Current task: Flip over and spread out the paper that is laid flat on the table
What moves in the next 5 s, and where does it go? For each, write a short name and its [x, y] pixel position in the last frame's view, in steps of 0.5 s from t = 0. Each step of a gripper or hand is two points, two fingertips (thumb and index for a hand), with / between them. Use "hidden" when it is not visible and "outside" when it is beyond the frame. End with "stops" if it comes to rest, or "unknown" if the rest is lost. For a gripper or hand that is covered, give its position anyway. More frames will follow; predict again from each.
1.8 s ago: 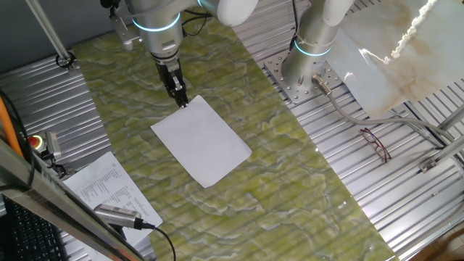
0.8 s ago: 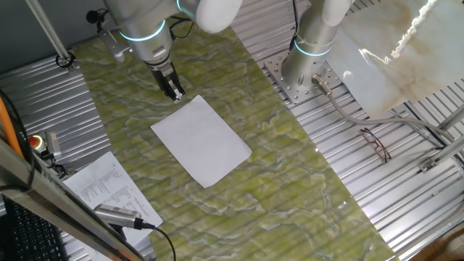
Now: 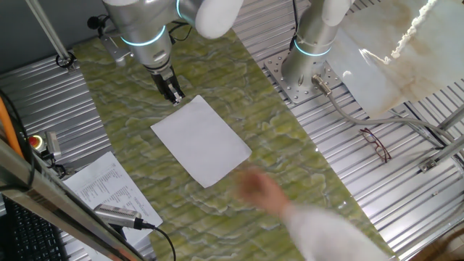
human hand: [238, 190]/[243, 173] [243, 193]/[247, 176] [249, 198]/[252, 180] [255, 202]/[256, 183] [260, 206]/[261, 187] [266, 210]/[266, 191] [272, 215]/[271, 195] [278, 219]/[276, 199] [284, 223]/[281, 203] [290, 227]/[286, 207] [296, 231]/[290, 211]
gripper: [175, 103]/[175, 103] [175, 103]/[175, 103] [178, 102]/[178, 102] [183, 96]/[183, 96] [185, 83]/[185, 83] [186, 80]/[186, 80] [180, 83]/[180, 83] [169, 88]/[169, 88] [153, 96]/[153, 96] [134, 105]/[134, 105] [122, 111]/[122, 111]

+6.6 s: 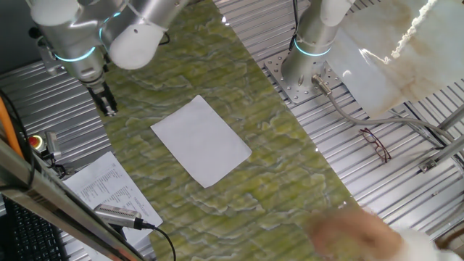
human hand: [315, 245]/[306, 223] [236, 167]/[234, 157] [217, 121]/[207, 132] [211, 117]/[199, 125] [205, 112]/[191, 118] [201, 109]/[186, 114] stops
gripper: [115, 116]/[115, 116] [148, 115]/[148, 115] [178, 115]/[178, 115] [192, 115]/[192, 115] stops

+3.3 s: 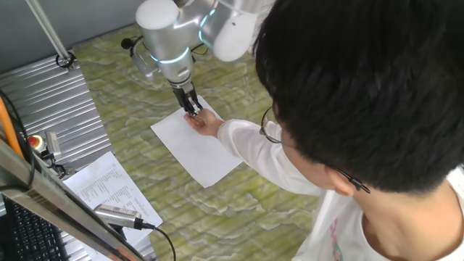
human hand: [200, 109]/[187, 114] [199, 110]/[186, 114] [199, 110]/[186, 113] [199, 109]/[185, 111] [201, 106]/[186, 108] [206, 102]/[188, 106] outside outside outside outside outside
gripper: [193, 115]/[193, 115] [192, 116]/[192, 116] [192, 116]/[192, 116] [192, 116]/[192, 116] [191, 112]/[191, 112] [194, 109]/[193, 109] [197, 108]/[192, 103] [201, 109]/[189, 98] [200, 107]/[190, 96] [199, 106]/[190, 95] [198, 102]/[191, 94]

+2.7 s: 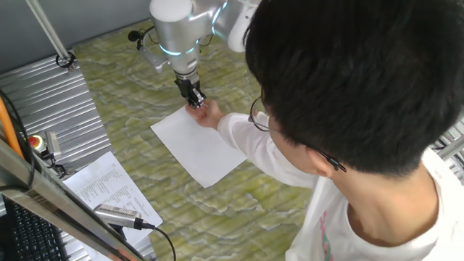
gripper: [195, 107]/[193, 105] [200, 109]/[191, 100] [201, 109]/[188, 95] [199, 106]/[189, 95] [200, 104]/[191, 95] [198, 99]/[193, 93] [196, 95]/[193, 92] [193, 96]/[190, 93] [183, 98]/[182, 96] [170, 101]/[170, 101] [152, 106]/[152, 106]

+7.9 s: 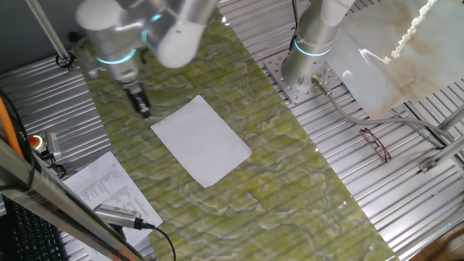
gripper: [147, 119]/[144, 112] [177, 120]/[172, 112] [206, 116]/[200, 109] [217, 109]/[212, 103] [210, 107]/[207, 103] [205, 107]/[199, 100] [199, 100]/[196, 96] stops

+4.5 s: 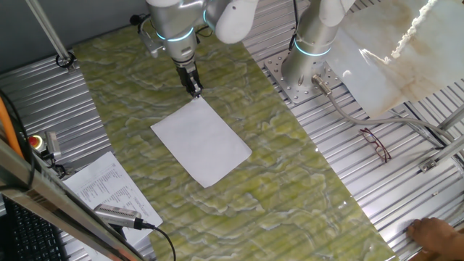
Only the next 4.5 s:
blank white paper sheet: [202, 141] [202, 141] [202, 141] [202, 141] [202, 142] [203, 142] [204, 141] [205, 136] [205, 120] [205, 114]
gripper: [196, 99]/[193, 94] [196, 100]/[193, 96] [196, 99]/[194, 96] [198, 100]/[196, 97] [199, 102]/[197, 99] [198, 100]/[197, 99] [194, 100]/[194, 100] [190, 94]/[190, 94] [185, 80]/[185, 80] [183, 75]/[183, 75]

